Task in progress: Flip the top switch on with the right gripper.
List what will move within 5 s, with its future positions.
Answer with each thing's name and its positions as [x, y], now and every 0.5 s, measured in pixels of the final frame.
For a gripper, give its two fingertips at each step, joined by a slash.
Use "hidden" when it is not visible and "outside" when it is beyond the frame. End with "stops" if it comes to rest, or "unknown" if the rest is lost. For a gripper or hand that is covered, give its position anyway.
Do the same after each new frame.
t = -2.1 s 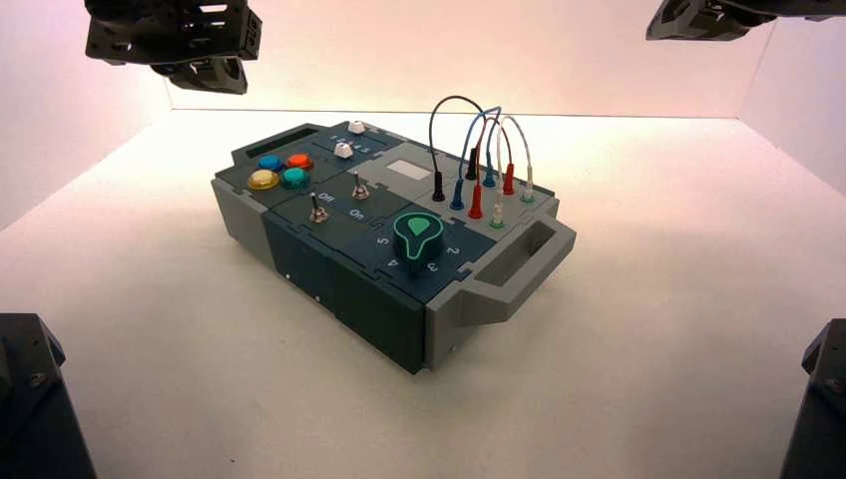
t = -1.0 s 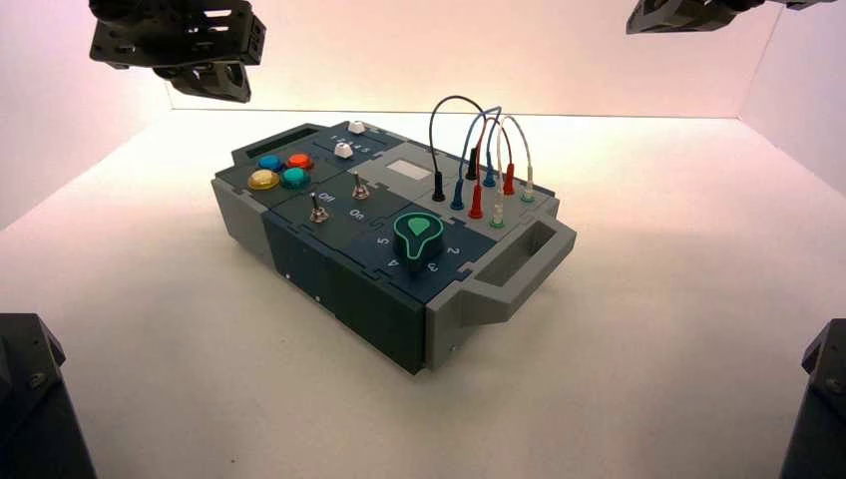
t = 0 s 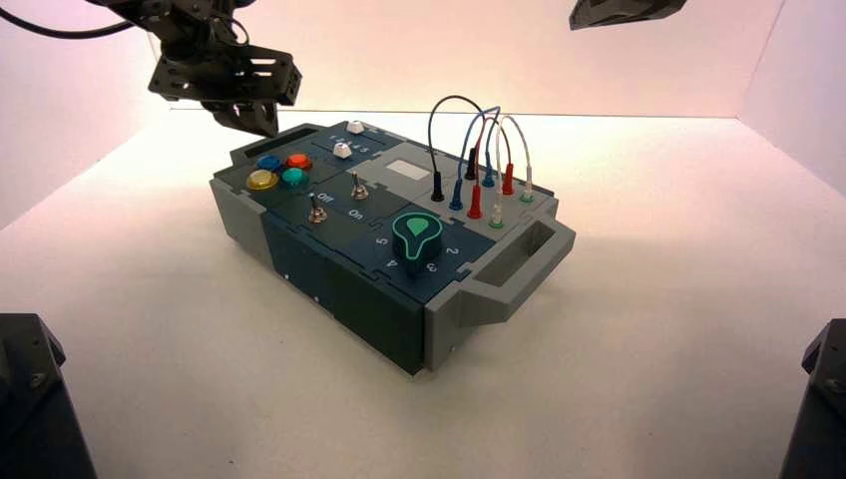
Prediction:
robot's right gripper: [589, 16]/[589, 17] [560, 25]/[560, 25] [482, 71]/[482, 71] [441, 104]/[441, 104] [398, 109]/[398, 109] [359, 136]/[360, 136] [348, 155]/[348, 155] [328, 172]/[328, 172] [324, 162]/[325, 162] [338, 154]/[338, 154] [343, 166]/[344, 166]

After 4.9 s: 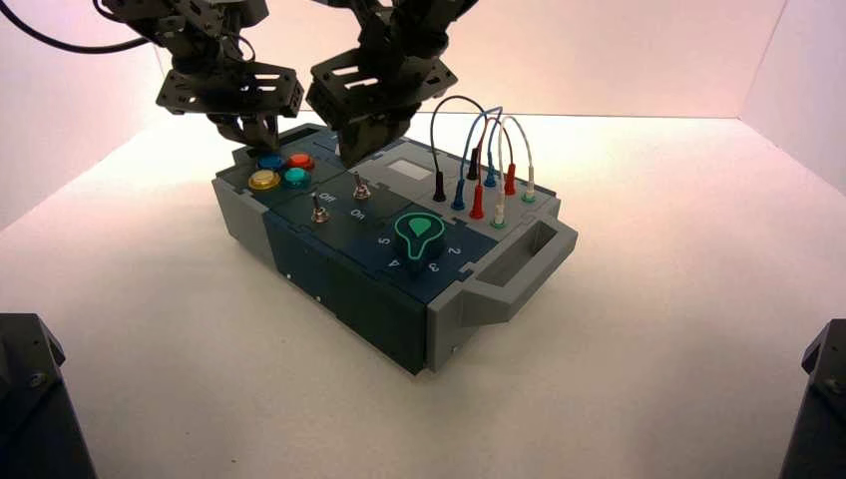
robot's right gripper: [341, 163]/[341, 162] [347, 169]/[347, 169] [350, 170]/[350, 170] [355, 171]/[355, 171] [343, 171]/[344, 171] [342, 176]/[342, 176] [343, 176]/[343, 176] [352, 178]/[353, 178] [355, 184]/[356, 184] [357, 182]/[358, 182] [360, 160]/[360, 160]

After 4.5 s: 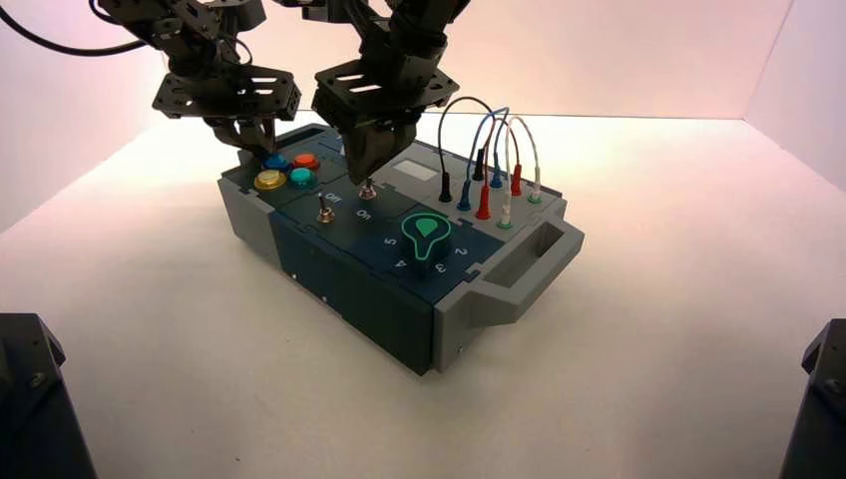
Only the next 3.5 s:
robot's left gripper: [271, 152]/[271, 152] [270, 152]/[271, 152] [270, 151]/[270, 152] [270, 151]/[270, 151] [276, 118]/[276, 118] [247, 71]/[247, 71] [238, 78]/[238, 78] [238, 78]/[238, 78]
robot's right gripper: [357, 182]/[358, 182] [360, 160]/[360, 160] [363, 129]/[363, 129] [422, 82]/[423, 82] [425, 93]/[425, 93] [476, 67]/[476, 67] [569, 44]/[569, 44] [598, 45]/[598, 45]

